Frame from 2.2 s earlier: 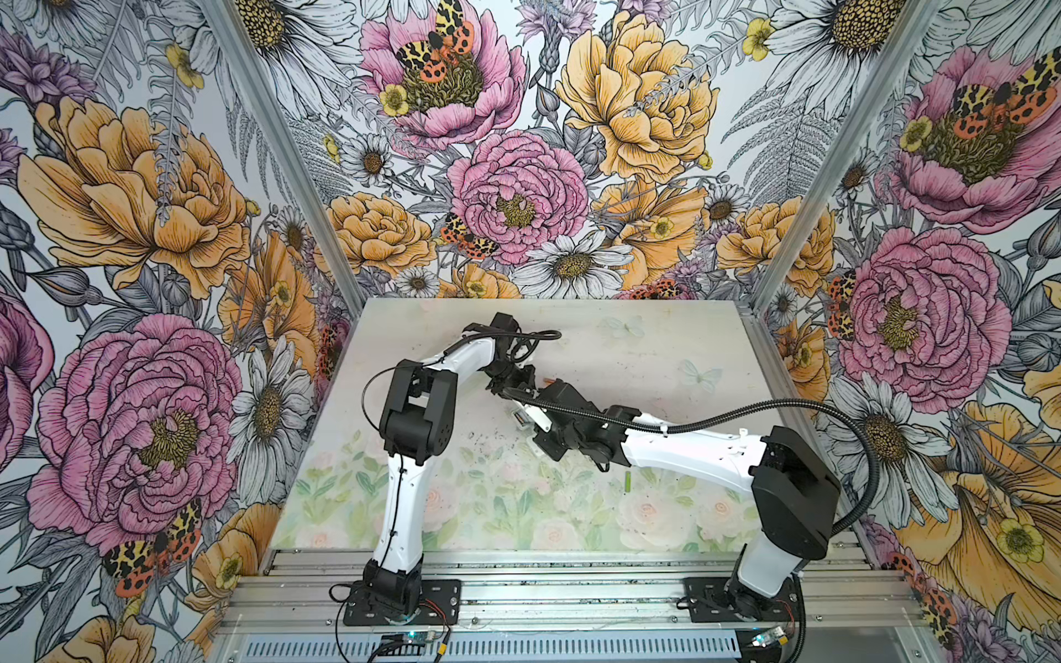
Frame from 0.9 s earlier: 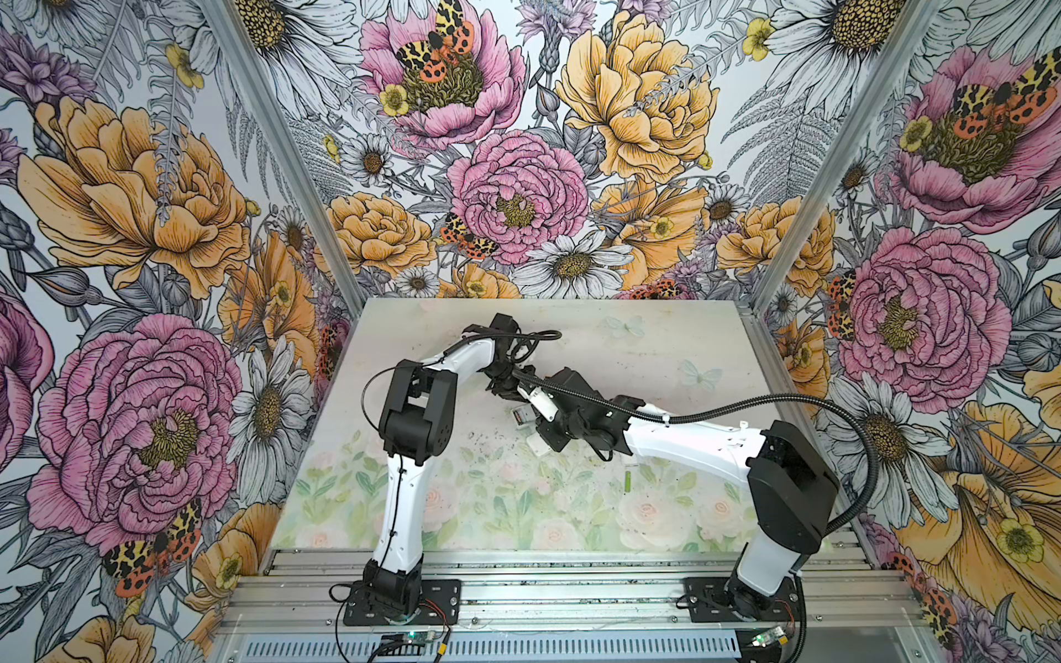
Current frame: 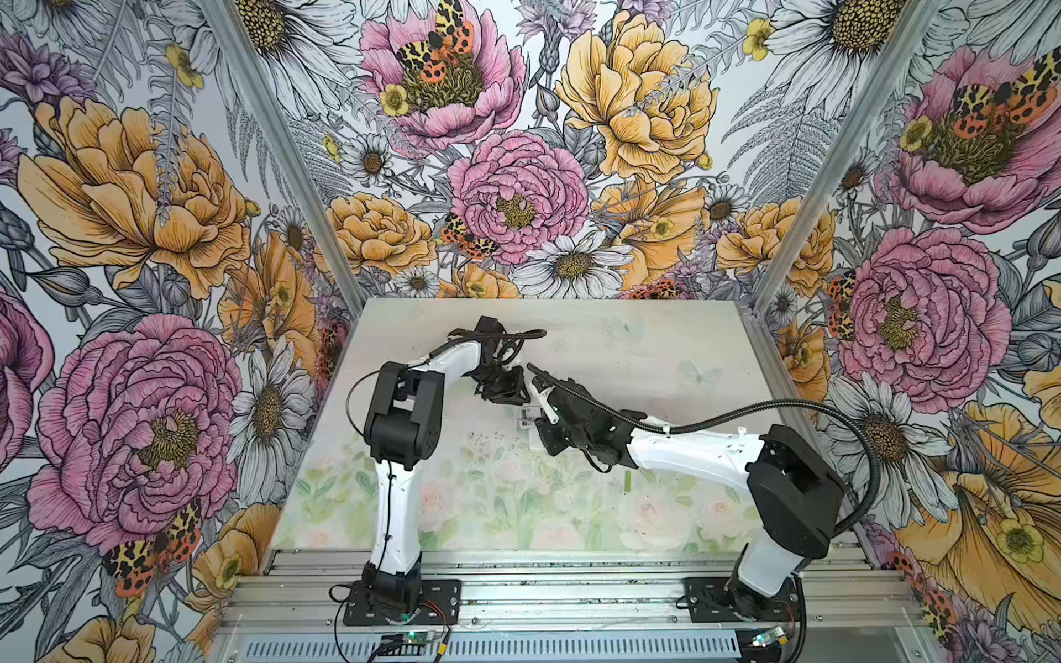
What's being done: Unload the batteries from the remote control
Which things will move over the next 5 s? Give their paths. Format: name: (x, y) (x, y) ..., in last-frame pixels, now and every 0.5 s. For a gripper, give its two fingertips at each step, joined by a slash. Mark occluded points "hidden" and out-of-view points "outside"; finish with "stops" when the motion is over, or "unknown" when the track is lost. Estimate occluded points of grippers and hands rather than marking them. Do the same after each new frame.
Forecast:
black and yellow screwdriver: hidden hidden hidden (632, 396) (630, 397) (626, 402) (601, 413) (571, 426) (541, 438) stops
left gripper: (519, 406)/(530, 399) (520, 418)/(532, 411) (534, 405)/(547, 398) (563, 399)/(574, 391) (570, 426)/(580, 417) (565, 426)/(575, 418) (554, 421)/(566, 413) (539, 415)/(553, 408) (525, 409)/(541, 402) stops
right gripper: (544, 443)/(550, 429) (552, 435)/(558, 421) (568, 429)/(570, 415) (601, 417)/(603, 401) (621, 412)/(623, 395) (616, 415)/(618, 399) (593, 425)/(596, 409) (564, 436)/(569, 421) (536, 447)/(542, 433) stops

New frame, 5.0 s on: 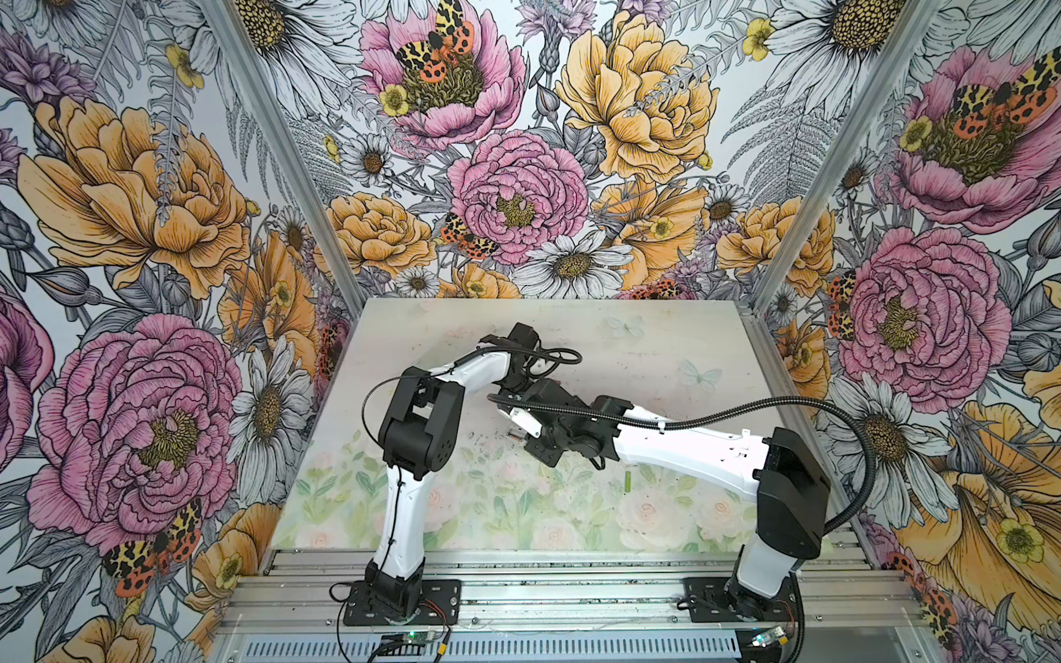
black and yellow screwdriver: (537, 443) (538, 443) (539, 444) (539, 444) (532, 441) (527, 438) (522, 435) (565, 423) (632, 408) (642, 412) (633, 412)
left gripper: (526, 409)/(542, 403) (526, 409)/(543, 403) (529, 409)/(545, 403) (529, 409)/(545, 403) (526, 411)/(541, 404) (529, 412)/(547, 405) (533, 414)/(555, 406) (540, 401)/(559, 393) (553, 408)/(567, 401) (556, 437)/(568, 426) (543, 416)/(552, 397)
right gripper: (532, 451)/(539, 438) (533, 451)/(539, 438) (534, 451)/(540, 438) (532, 451)/(539, 438) (531, 455)/(539, 443) (525, 451)/(533, 440) (519, 445)/(527, 434) (560, 433)/(570, 421) (623, 420)/(635, 409) (633, 425)/(647, 417) (639, 414)/(653, 400)

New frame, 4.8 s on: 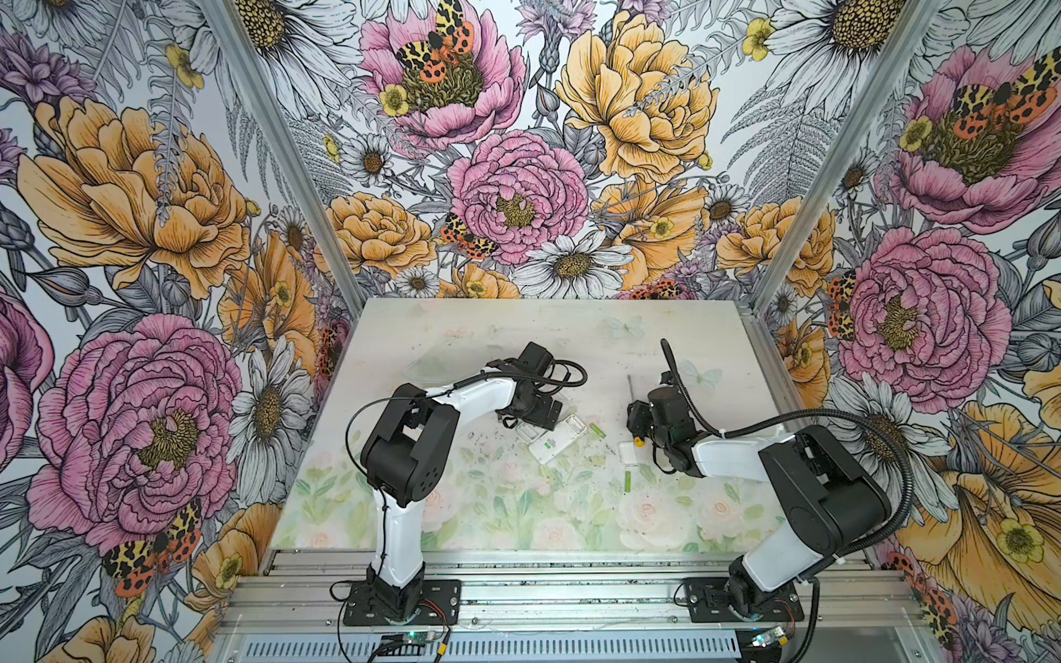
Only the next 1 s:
left gripper: (549, 429)/(560, 413) (534, 396)/(540, 375) (438, 434)/(444, 416)
right gripper: (630, 424)/(645, 418) (653, 398)/(666, 375) (696, 419)/(711, 396)

